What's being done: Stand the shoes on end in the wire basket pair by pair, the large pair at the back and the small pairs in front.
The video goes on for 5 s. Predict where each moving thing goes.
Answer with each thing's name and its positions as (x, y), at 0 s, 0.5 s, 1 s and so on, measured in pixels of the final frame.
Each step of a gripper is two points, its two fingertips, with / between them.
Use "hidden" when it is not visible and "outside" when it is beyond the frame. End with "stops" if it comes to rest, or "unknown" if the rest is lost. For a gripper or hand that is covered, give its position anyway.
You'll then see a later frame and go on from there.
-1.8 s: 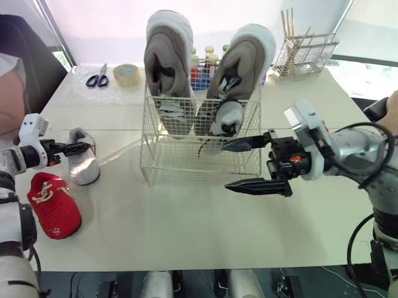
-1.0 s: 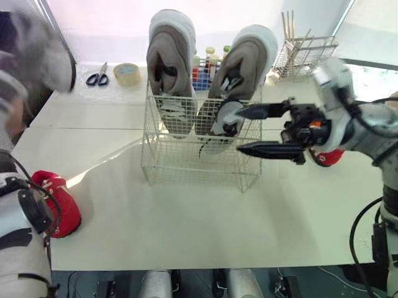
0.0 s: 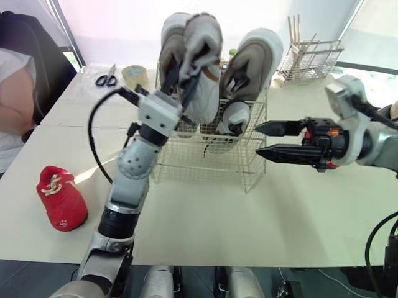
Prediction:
small white sneaker: (201, 70) (199, 89) (196, 108) (195, 123) (194, 123) (192, 123) (190, 123) stops
small red sneaker: (322, 147) (322, 147) (322, 147) (322, 147) (321, 146) (320, 145) (318, 144) (317, 143) hidden (225, 87) (222, 100)
left gripper: (200, 73)/(180, 66) (201, 93)/(178, 82) (202, 113)/(176, 97) (204, 124)/(176, 102) (212, 110)/(181, 79) (216, 148)/(190, 116) (220, 185)/(199, 153) (220, 217)/(203, 184) (194, 174)/(181, 149) (159, 110)/(151, 104) (167, 99)/(157, 105)
right gripper: (255, 151)/(254, 129) (253, 153)/(253, 131) (251, 154)/(253, 134) (250, 150)/(254, 132) (257, 133)/(267, 120) (276, 139)/(287, 130) (294, 145)/(307, 139) (308, 149)/(323, 146) outside (249, 112)/(255, 73) (249, 123)/(251, 83)

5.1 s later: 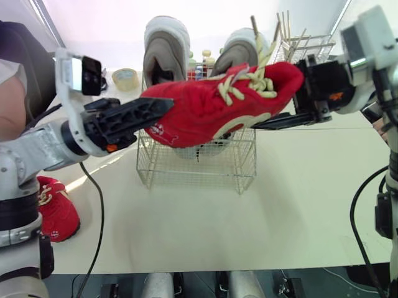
small red sneaker: (221, 104) (215, 109) (190, 42) (223, 45) (234, 58) (255, 59) (246, 102) (237, 144) (231, 152) (230, 152) (225, 152)
left gripper: (174, 102)/(163, 109) (184, 113)/(172, 116) (157, 53)/(149, 66) (192, 62)/(181, 75) (201, 76)/(191, 87) (195, 125)/(194, 114) (181, 144)/(177, 129) (166, 162)/(160, 144) (165, 164)/(159, 146) (170, 161)/(163, 142) (92, 95)/(84, 91)
right gripper: (249, 127)/(250, 86) (244, 130)/(241, 81) (284, 80)/(289, 91) (252, 40)/(248, 65) (271, 23)/(264, 41) (280, 37)/(297, 25) (263, 89)/(271, 71) (245, 140)/(245, 118) (252, 141)/(254, 116) (264, 135)/(270, 111) (328, 59)/(332, 31)

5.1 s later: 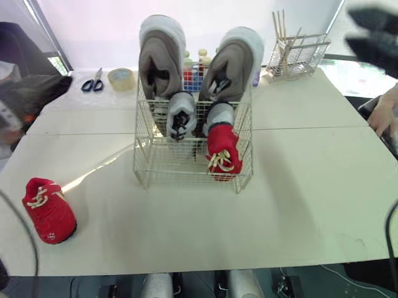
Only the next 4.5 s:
small white sneaker: (188, 124) (188, 124) (188, 124) (188, 124) (188, 124) (188, 124) (188, 124) (192, 124) (198, 124) (192, 125)
small red sneaker: (224, 152) (223, 152) (219, 153) (213, 156) (210, 156) (210, 156) (210, 156) (213, 156) (218, 158) (213, 157)
small red sneaker: (56, 206) (56, 206) (56, 207) (55, 208) (64, 191) (104, 105) (154, 104) (169, 127) (177, 147) (175, 152)
left gripper: (73, 78)/(64, 78) (37, 166)/(27, 168) (33, 202)/(23, 205) (48, 205)/(41, 209) (63, 190)/(56, 192) (101, 104)/(90, 105) (147, 107)/(136, 103) (160, 133)/(151, 124) (167, 156)/(160, 145) (171, 170)/(154, 154)
right gripper: (344, 40)/(346, 11) (290, 169)/(257, 119) (263, 217)/(219, 160) (254, 210)/(217, 155) (248, 198)/(217, 145) (239, 158)/(222, 117) (240, 132)/(229, 101) (249, 135)/(240, 105) (252, 142)/(245, 113) (250, 157)/(246, 129)

